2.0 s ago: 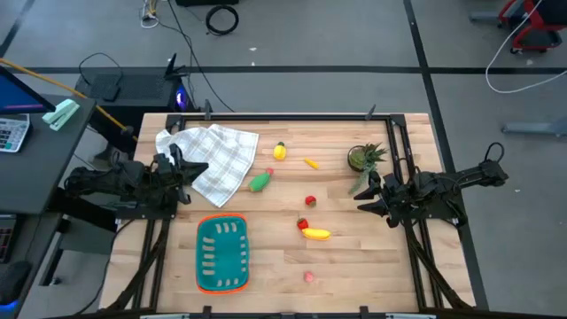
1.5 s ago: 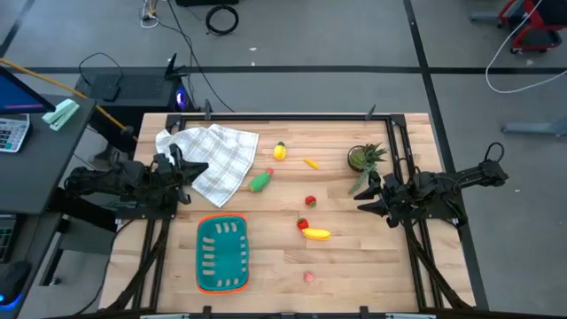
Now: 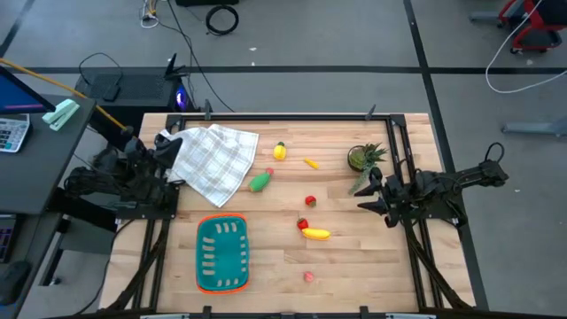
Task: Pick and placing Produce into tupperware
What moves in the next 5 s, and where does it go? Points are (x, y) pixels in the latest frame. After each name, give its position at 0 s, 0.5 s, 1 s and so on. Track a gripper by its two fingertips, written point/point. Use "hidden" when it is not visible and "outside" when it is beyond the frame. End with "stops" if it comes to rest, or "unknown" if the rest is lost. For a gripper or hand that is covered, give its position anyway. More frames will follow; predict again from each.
robot's left gripper: (183, 140)/(183, 141) (183, 142)/(182, 143) (194, 143)/(193, 148) (217, 142)/(221, 153) (231, 142)/(236, 154) (231, 142)/(236, 155) (233, 142)/(238, 154) (238, 146)/(244, 157) (247, 162)/(255, 174) (254, 172)/(260, 185) (252, 173)/(260, 184)
robot's right gripper: (357, 206)/(354, 196) (359, 193)/(355, 186) (380, 163)/(373, 160) (377, 157)/(372, 154) (370, 145)/(369, 136) (340, 154)/(346, 142) (320, 167)/(330, 152) (312, 171)/(324, 159) stops

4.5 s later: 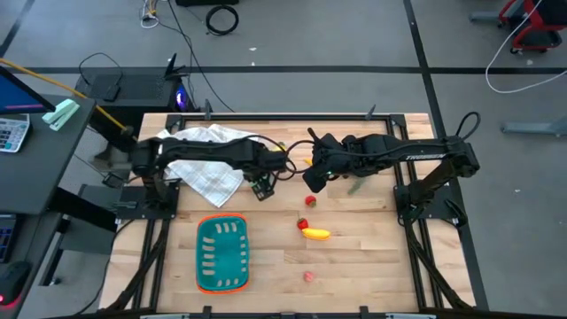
green toy cucumber: (260, 182) (260, 182) (260, 182) (260, 182) (261, 182) (260, 184) (250, 195) (242, 205) hidden hidden hidden
teal basket with orange rim: (222, 253) (222, 253) (222, 253) (222, 253) (222, 253) (222, 253) (222, 253) (222, 253) (222, 253) (222, 246) (231, 240)
robot's left gripper: (254, 172)/(260, 185) (252, 173)/(260, 184) (256, 178)/(264, 189) (259, 179)/(267, 189) (261, 179)/(268, 190) (262, 181)/(268, 189) (254, 183)/(259, 191) (232, 215)/(236, 225) (214, 231)/(218, 243) (217, 230)/(219, 242) (221, 231)/(224, 245)

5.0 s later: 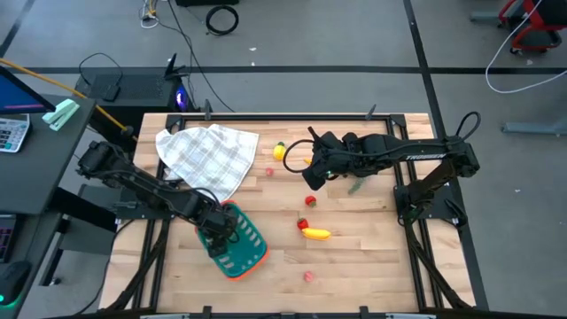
yellow toy banana: (316, 234) (316, 234) (316, 234) (316, 234) (316, 234) (316, 234) (316, 234) (316, 234) (313, 233) (307, 232) (300, 230)
robot's left gripper: (221, 231)/(224, 245) (238, 231)/(241, 244) (254, 198)/(256, 212) (260, 180)/(263, 193) (260, 179)/(263, 192) (260, 179)/(263, 192) (260, 179)/(263, 192) (260, 179)/(263, 192) (261, 178)/(263, 190) (262, 176)/(265, 188) (263, 174)/(266, 185)
robot's right gripper: (311, 163)/(323, 153) (312, 183)/(320, 171) (318, 235)/(320, 221) (320, 240)/(320, 227) (320, 238)/(320, 224) (316, 239)/(317, 226) (316, 240)/(317, 227) (318, 239)/(319, 226) (316, 245)/(316, 232) (312, 245)/(312, 233) (305, 241)/(306, 234)

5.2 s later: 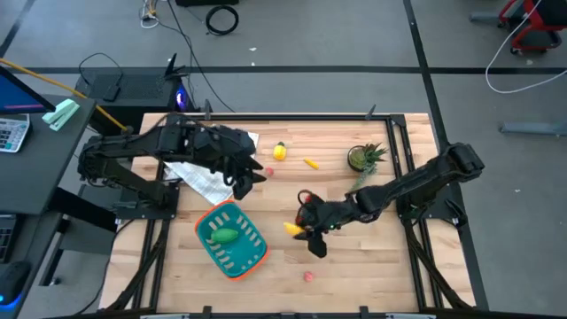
green toy cucumber: (224, 236) (224, 235) (224, 235) (225, 234) (231, 232) (236, 230) stops
yellow toy banana: (297, 229) (277, 237) (258, 245) (243, 251) stops
robot's left gripper: (263, 167)/(266, 178) (245, 107)/(248, 119) (223, 84)/(227, 96) (229, 87)/(234, 98) (229, 87)/(234, 97) (229, 89)/(233, 98) (225, 114)/(230, 123) (259, 134)/(266, 142) (269, 140)/(279, 145) (277, 147)/(288, 151) (274, 148)/(287, 152)
robot's right gripper: (292, 237)/(293, 227) (254, 210)/(253, 200) (239, 249)/(235, 240) (246, 260)/(241, 251) (247, 267)/(240, 256) (240, 254)/(234, 238) (267, 203)/(268, 187) (304, 165)/(312, 153) (315, 167)/(324, 155) (312, 170)/(320, 158) (312, 170)/(320, 159)

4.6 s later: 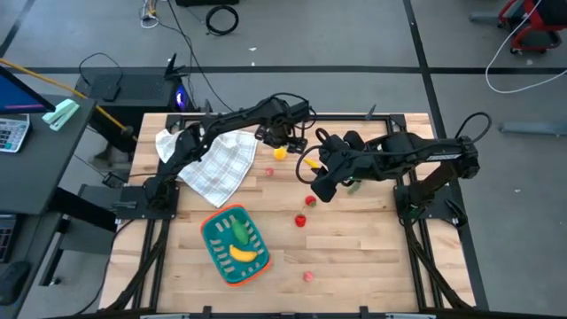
yellow toy bell pepper: (280, 152) (280, 152) (280, 151) (279, 151) (279, 150) (281, 150) (279, 153) (277, 162) (276, 172) hidden hidden
robot's left gripper: (277, 147)/(289, 151) (273, 149)/(287, 153) (272, 147)/(285, 150) (272, 151)/(285, 154) (272, 153)/(285, 156) (275, 151)/(286, 155) (275, 154)/(284, 159) (271, 164)/(278, 173) (272, 182)/(277, 193) (217, 204)/(224, 214) (218, 235)/(224, 246)
robot's right gripper: (312, 170)/(320, 158) (312, 169)/(320, 159) (313, 169)/(320, 159) (313, 169)/(320, 159) (313, 169)/(320, 159) (313, 169)/(320, 159) (313, 169)/(320, 159) (313, 168)/(320, 158) (313, 169)/(320, 159) (333, 176)/(339, 167) (331, 166)/(338, 157)

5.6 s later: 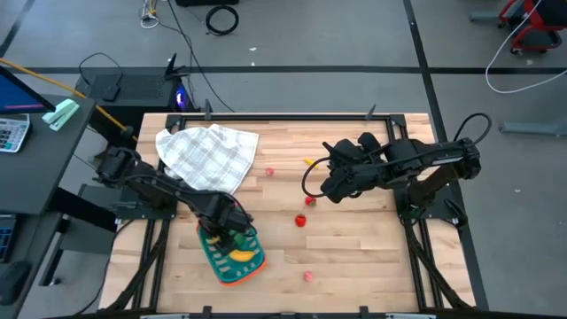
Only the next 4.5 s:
small pink toy fruit: (269, 171) (269, 171) (269, 171) hidden hidden hidden hidden hidden (229, 231) hidden
robot's left gripper: (212, 234)/(220, 246) (237, 229)/(242, 243) (260, 174)/(263, 188) (264, 167)/(270, 176) (266, 166)/(273, 175) (265, 164)/(271, 172) (267, 167)/(269, 170) (247, 186)/(248, 187) (229, 230)/(229, 231) (220, 247)/(220, 250)
robot's right gripper: (328, 166)/(335, 158) (327, 165)/(334, 157) (322, 166)/(329, 158) (319, 163)/(326, 155) (318, 163)/(325, 155) (318, 162)/(325, 154) (318, 162)/(325, 155) (318, 162)/(325, 154) (318, 160)/(325, 152) (318, 158)/(325, 149)

